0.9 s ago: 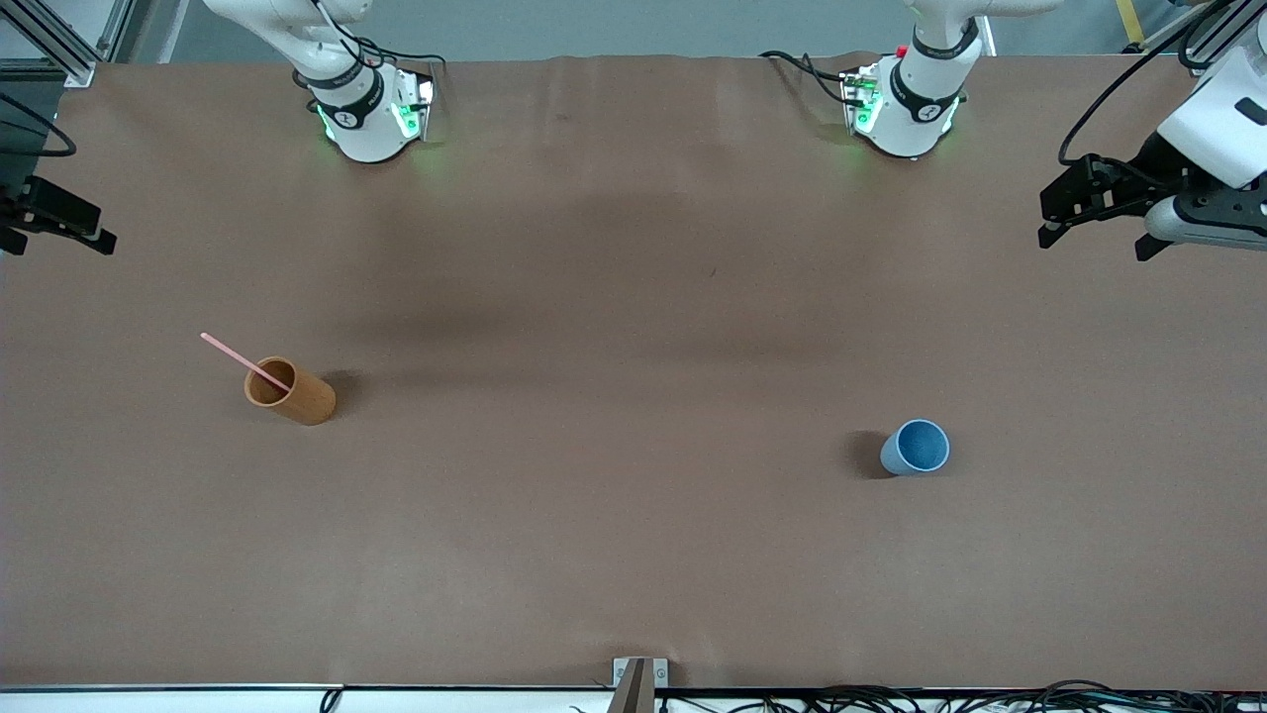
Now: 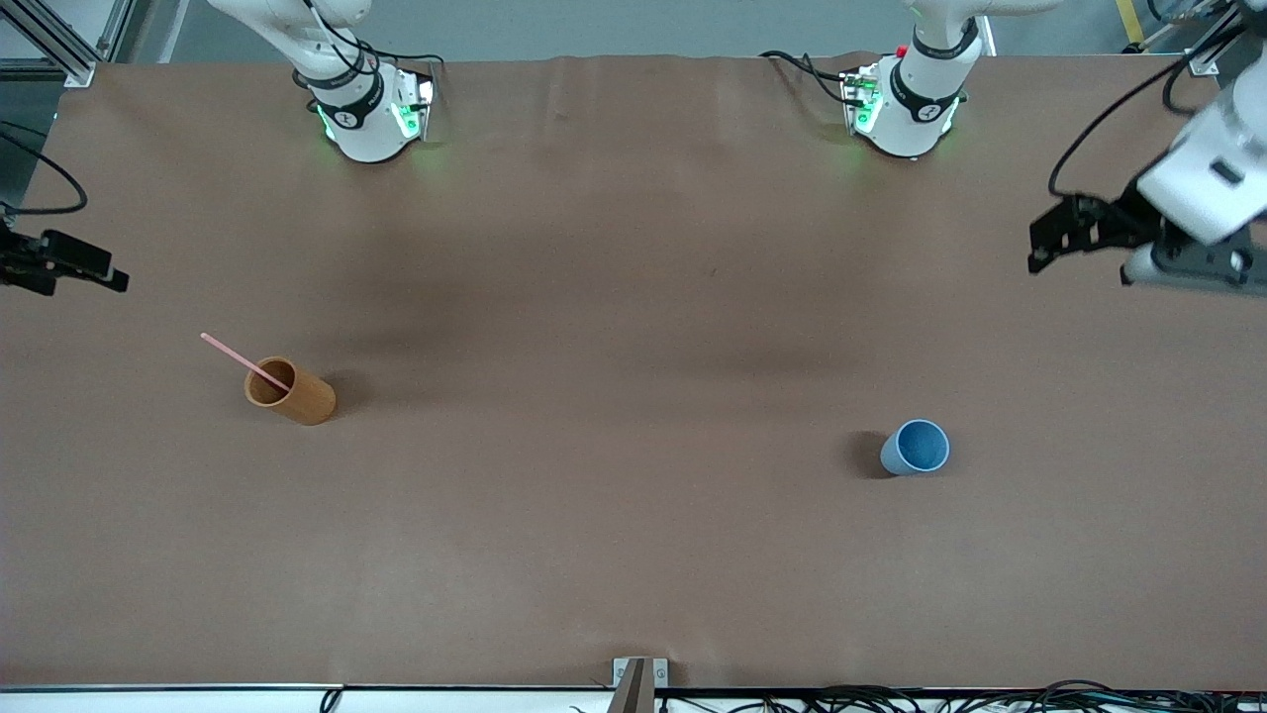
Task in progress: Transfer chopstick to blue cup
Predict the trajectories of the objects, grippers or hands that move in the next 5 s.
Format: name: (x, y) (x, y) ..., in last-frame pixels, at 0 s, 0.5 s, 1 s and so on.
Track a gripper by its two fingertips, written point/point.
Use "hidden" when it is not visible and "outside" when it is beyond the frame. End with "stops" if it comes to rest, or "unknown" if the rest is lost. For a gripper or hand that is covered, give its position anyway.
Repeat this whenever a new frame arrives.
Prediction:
pink chopstick: (253, 366) (253, 366) (253, 366) (256, 368) (260, 370) (263, 372) (262, 364) (260, 355) (338, 334) (479, 299) (580, 298)
blue cup: (915, 448) (915, 448) (915, 448) (888, 442) (854, 434) (819, 426) (758, 400) (697, 374) (679, 365) stops
robot's left gripper: (1035, 265)/(1120, 276) (969, 417)/(1034, 423) (927, 447)/(985, 451) (911, 457)/(959, 460) (916, 459)/(923, 459) (846, 430)/(849, 430) (701, 355)/(704, 355) (696, 366)/(699, 366) (684, 369)/(714, 363) (788, 377)/(853, 366) (950, 338)/(1029, 339)
robot's right gripper: (55, 287)/(123, 283) (126, 321)/(171, 316) (184, 335)/(210, 332) (212, 347)/(221, 346) (220, 348)/(225, 348) (223, 347)/(225, 347) (196, 343)/(198, 342) (179, 323)/(184, 323) (294, 295)/(300, 295) (443, 248)/(450, 248) (594, 238)/(601, 238)

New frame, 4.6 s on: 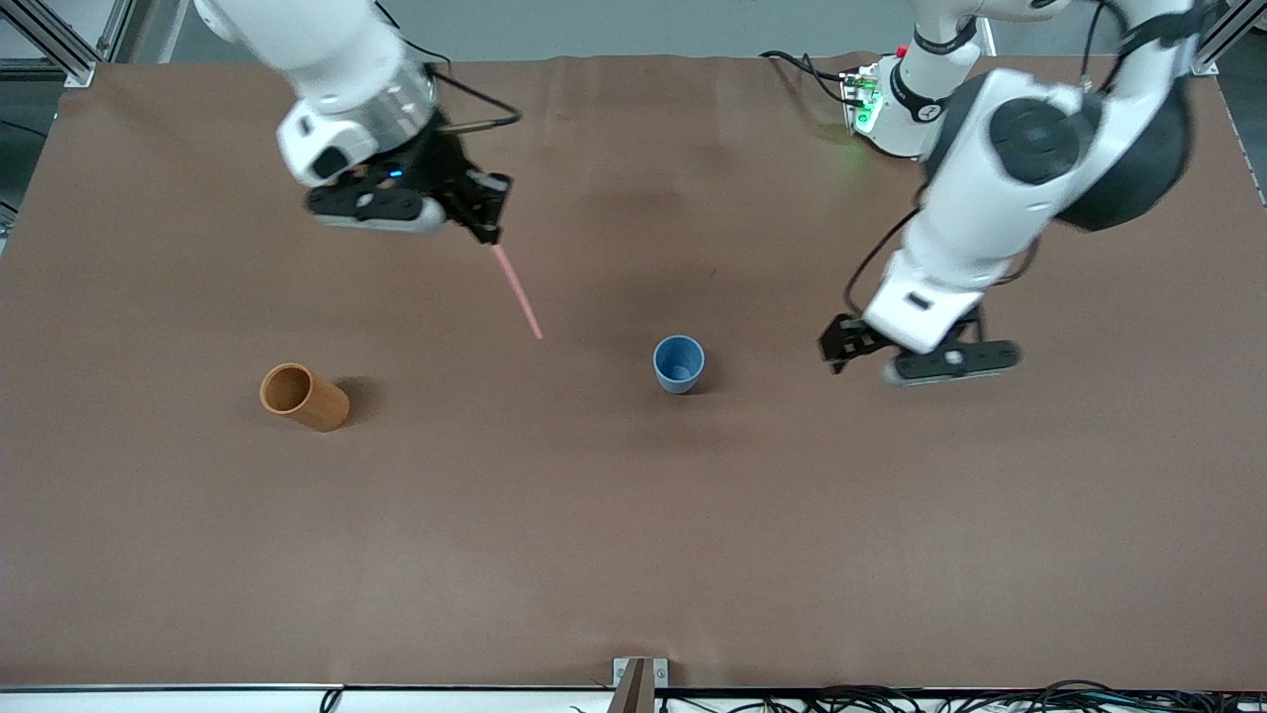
pink chopstick: (517, 289) (600, 300) (681, 311) (684, 321) (686, 331) stops
robot's left gripper: (837, 367)/(905, 359) (971, 331)/(1054, 334) (1023, 244)/(1113, 255) (1028, 238)/(1117, 249) (1037, 238)/(1125, 248) stops
robot's right gripper: (491, 238)/(497, 238) (616, 242)/(622, 243) (677, 262)/(683, 263) (690, 268)/(697, 269) (689, 278)/(703, 279) (602, 296)/(652, 305) (355, 289)/(432, 302) (192, 267)/(266, 282) (83, 259)/(159, 269) (7, 223)/(94, 231) (33, 219)/(123, 221)

